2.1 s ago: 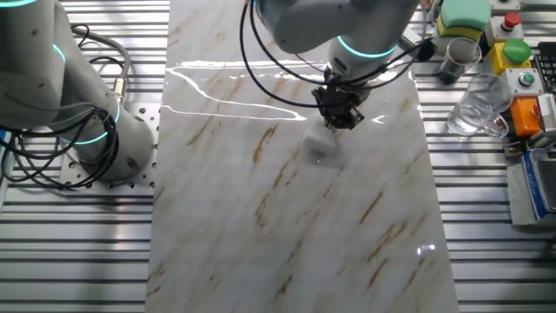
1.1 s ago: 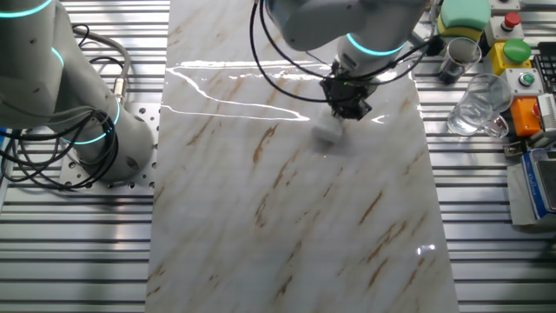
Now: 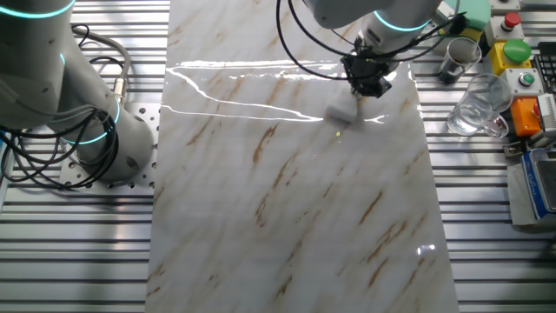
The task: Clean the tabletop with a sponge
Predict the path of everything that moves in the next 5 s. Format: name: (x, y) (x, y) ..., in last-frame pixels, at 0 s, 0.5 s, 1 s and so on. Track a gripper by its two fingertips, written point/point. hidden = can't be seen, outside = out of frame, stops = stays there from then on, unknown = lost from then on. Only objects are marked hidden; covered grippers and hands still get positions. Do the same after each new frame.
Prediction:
white sponge: (345, 102) (348, 92) (349, 88) (347, 100) (344, 119) (341, 127) (339, 128) (338, 128) stops
gripper: (356, 92)/(356, 92) (360, 83)/(360, 84) (361, 77)/(361, 77) (360, 90)/(361, 90) (356, 111)/(356, 111) (351, 118)/(352, 118) (349, 118)/(349, 118) (349, 119)/(350, 119) (349, 119)/(350, 119) (349, 118)/(349, 119) (345, 123)/(345, 123)

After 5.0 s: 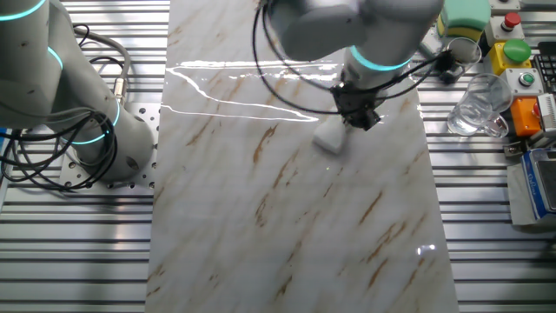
white sponge: (334, 131) (320, 143) (315, 156) (312, 169) (314, 174) (320, 178) (330, 166) (329, 150) (329, 138) (327, 135) (325, 132)
gripper: (345, 123)/(345, 123) (334, 133)/(334, 133) (331, 147)/(331, 148) (327, 158)/(327, 158) (327, 161)/(327, 162) (338, 166)/(338, 166) (344, 154)/(344, 154) (342, 134)/(343, 135) (340, 124)/(340, 125) stops

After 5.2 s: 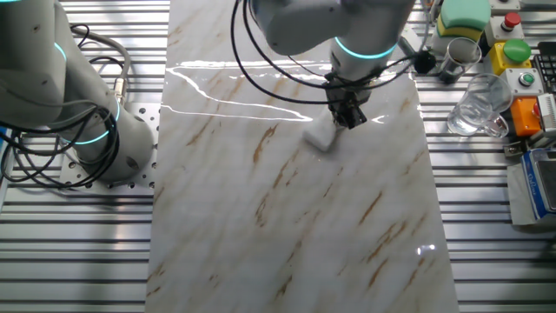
white sponge: (324, 130) (325, 131) (324, 128) (320, 120) (312, 114) stops
gripper: (338, 122)/(338, 122) (337, 122)/(338, 123) (337, 121)/(338, 122) (331, 108)/(331, 109) (323, 103)/(323, 103) (323, 103)/(323, 103) (323, 103)/(323, 103) (323, 103)/(323, 103) (322, 100)/(323, 102) (326, 99)/(342, 113) (344, 115)/(372, 134)

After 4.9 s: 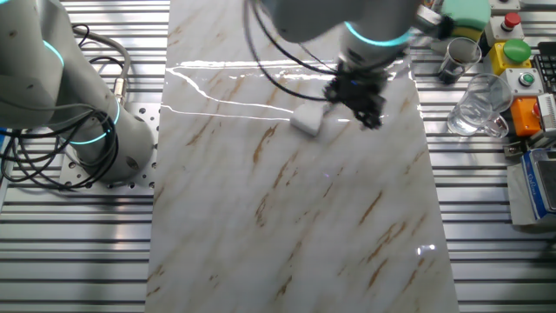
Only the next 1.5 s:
gripper: (340, 111)/(369, 130) (361, 132)/(383, 145) (366, 147)/(382, 156) (364, 151)/(381, 159)

